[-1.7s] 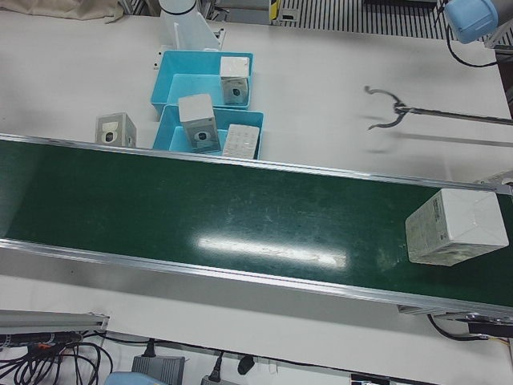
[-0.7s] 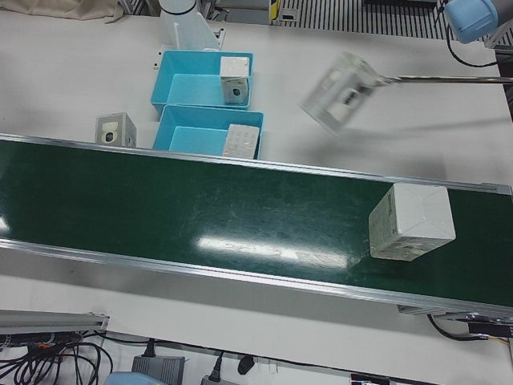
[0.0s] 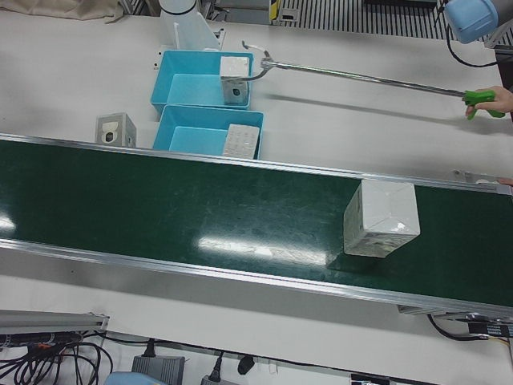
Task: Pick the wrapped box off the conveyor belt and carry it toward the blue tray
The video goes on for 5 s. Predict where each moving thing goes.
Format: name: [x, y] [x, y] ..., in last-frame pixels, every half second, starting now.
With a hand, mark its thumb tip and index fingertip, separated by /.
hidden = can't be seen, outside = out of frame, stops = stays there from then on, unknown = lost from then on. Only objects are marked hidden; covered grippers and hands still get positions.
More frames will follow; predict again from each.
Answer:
large white wrapped box: [380, 218] [359, 216] [337, 213] [316, 211] [293, 208] [270, 205] [248, 203] [228, 201] [209, 198] [189, 196] [170, 194]
small white printed box: [482, 181] [488, 183] [493, 184] [499, 185] [499, 185] [499, 185] hidden hidden hidden hidden hidden
small white printed box: [235, 79] [312, 109] [389, 139] [456, 165] [458, 168] [475, 168] [506, 165] stops
metal reacher with green handle: [373, 82] [389, 93] [405, 105] [418, 115] stops
human hand: [476, 91]/[468, 118] outside outside outside outside [475, 160]/[454, 152] outside outside outside outside outside

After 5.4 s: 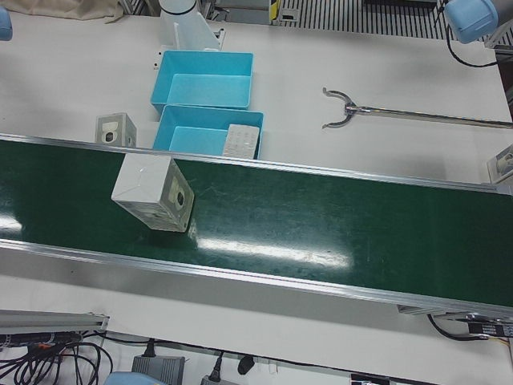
large white wrapped box: [153, 192] [134, 190] [115, 187] [97, 185] [80, 183] [61, 181] [46, 179] [33, 176] [21, 174] [34, 136] [46, 98]
five-fingered robot hand: outside outside outside outside outside outside outside outside [34, 132]/[10, 215] [33, 94]/[19, 163] [32, 56]/[27, 111]

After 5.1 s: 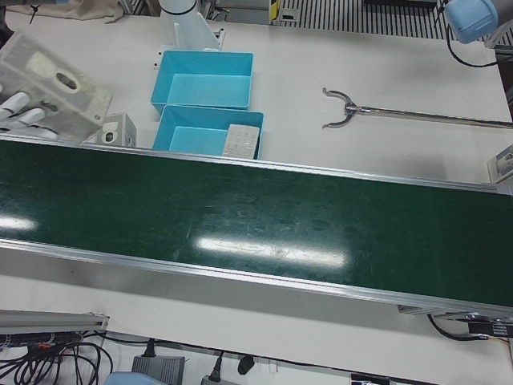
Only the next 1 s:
large white wrapped box: [50, 88] [100, 82] [143, 76]
five-fingered robot hand: [32, 47]/[29, 97] [84, 44]/[77, 86] [128, 43]/[118, 76]

